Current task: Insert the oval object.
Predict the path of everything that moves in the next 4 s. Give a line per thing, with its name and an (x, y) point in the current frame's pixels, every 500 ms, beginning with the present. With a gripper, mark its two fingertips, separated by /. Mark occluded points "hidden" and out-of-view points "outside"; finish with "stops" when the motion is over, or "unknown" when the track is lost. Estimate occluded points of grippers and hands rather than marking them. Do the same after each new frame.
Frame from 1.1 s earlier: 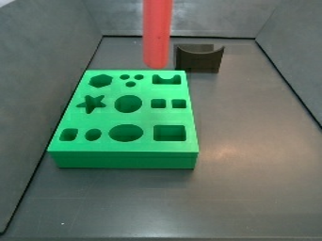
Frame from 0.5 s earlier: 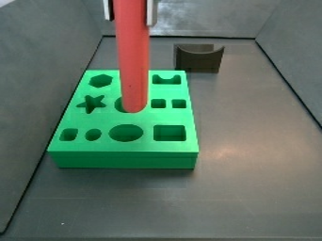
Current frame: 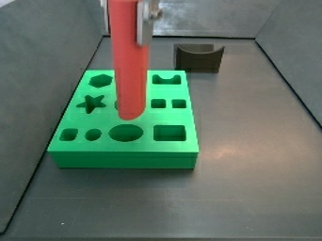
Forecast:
red oval peg: (130, 60) (129, 73) (127, 75) (121, 81) (114, 87) (116, 90) (121, 97) (120, 108) (118, 118)
gripper: (141, 40)/(116, 31) (136, 60)/(120, 48) (128, 63)/(122, 49) (108, 71)/(113, 55) (101, 79)/(111, 63) (105, 83)/(115, 67) (113, 86)/(122, 71) (111, 98)/(120, 82) (110, 115)/(119, 99)

